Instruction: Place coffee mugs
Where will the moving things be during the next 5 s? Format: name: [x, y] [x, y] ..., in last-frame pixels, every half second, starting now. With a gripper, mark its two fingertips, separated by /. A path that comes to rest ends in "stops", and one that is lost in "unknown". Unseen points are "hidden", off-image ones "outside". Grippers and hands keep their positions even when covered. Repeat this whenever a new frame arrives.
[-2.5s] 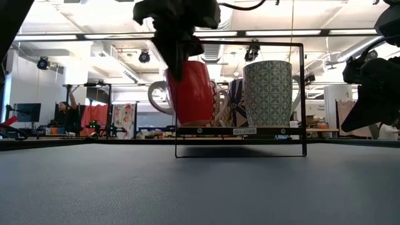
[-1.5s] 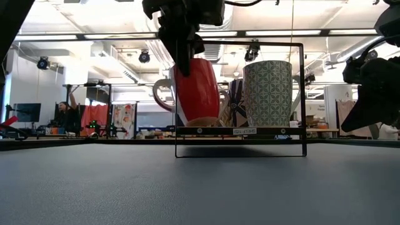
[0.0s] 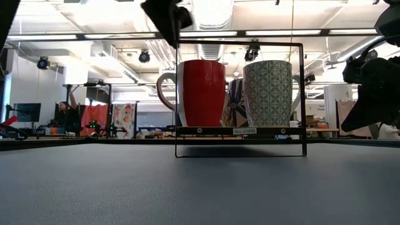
robot's left gripper: [176, 49]/[173, 46] [145, 45]/[142, 42] [130, 44]/[128, 40] [120, 59]/[119, 56] [118, 69]/[116, 66] [117, 70]/[116, 66] [112, 68]/[110, 64] [105, 68]/[103, 64] [103, 59]/[101, 55] stops

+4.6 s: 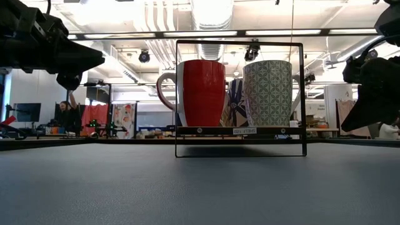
robot's right gripper: [346, 135]/[346, 136] [346, 135]/[346, 136] [346, 135]/[346, 136] [346, 135]/[346, 136] [320, 102]/[320, 103] [313, 60]/[313, 62] [329, 27]/[327, 29] [353, 9]/[348, 12] [353, 14]/[347, 16] stops

